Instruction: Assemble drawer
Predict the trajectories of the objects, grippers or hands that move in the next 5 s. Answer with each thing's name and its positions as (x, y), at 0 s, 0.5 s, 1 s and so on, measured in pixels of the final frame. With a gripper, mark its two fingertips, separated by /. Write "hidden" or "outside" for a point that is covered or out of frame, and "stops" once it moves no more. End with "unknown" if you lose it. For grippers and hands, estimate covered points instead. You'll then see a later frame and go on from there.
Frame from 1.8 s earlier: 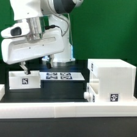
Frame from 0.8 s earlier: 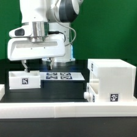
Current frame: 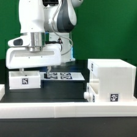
small white drawer with knob: (25, 80) (25, 80) (26, 80) (29, 80) (38, 77) (44, 74) (47, 75) (53, 75) (62, 76) (65, 78) (69, 79)
gripper: (26, 80)/(43, 78) (27, 81)/(44, 80) (33, 81)/(39, 80) (39, 81)/(40, 81) (51, 77)/(52, 77) (55, 73)/(56, 73) (53, 73)/(54, 72) (52, 73)/(52, 73) (55, 75)/(55, 75) (58, 76)/(58, 76) (61, 77)/(61, 76)

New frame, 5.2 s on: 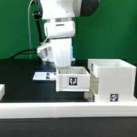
small white drawer with knob: (72, 79) (74, 80) (76, 81) (77, 81) (78, 81) (79, 81) (80, 81) (81, 82) (87, 82) (91, 82) (92, 82)
gripper: (63, 78)/(63, 77) (64, 78)/(64, 78) (66, 80)/(66, 80) (68, 80)/(67, 79) (68, 79)/(67, 79) (67, 80)/(67, 80) (70, 79)/(70, 79) (71, 80)/(71, 79) (77, 80)/(76, 79) (80, 80)/(80, 80) (82, 83)/(78, 78)

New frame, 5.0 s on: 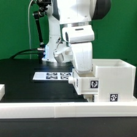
small white drawer with knob: (92, 82) (92, 82) (92, 82) (92, 82) (92, 82) (92, 82) (93, 82) (96, 82) (97, 82) (100, 81) (100, 81)
gripper: (82, 83)/(78, 78) (81, 77)/(78, 72) (72, 62)/(70, 57) (64, 64)/(62, 59) (66, 72)/(64, 66) (63, 76)/(60, 69) (64, 82)/(60, 75) (77, 83)/(72, 75) (81, 83)/(76, 75) (83, 83)/(77, 75) (82, 84)/(76, 76)

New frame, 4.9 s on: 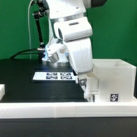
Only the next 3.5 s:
small white drawer with knob: (100, 81) (100, 81) (101, 80) (102, 79) (100, 80) (99, 82) (99, 82) (107, 82)
gripper: (82, 84)/(76, 76) (82, 84)/(73, 77) (83, 84)/(75, 77) (86, 84)/(79, 78) (71, 84)/(67, 77) (78, 86)/(73, 78) (79, 86)/(74, 79) (90, 87)/(84, 80)

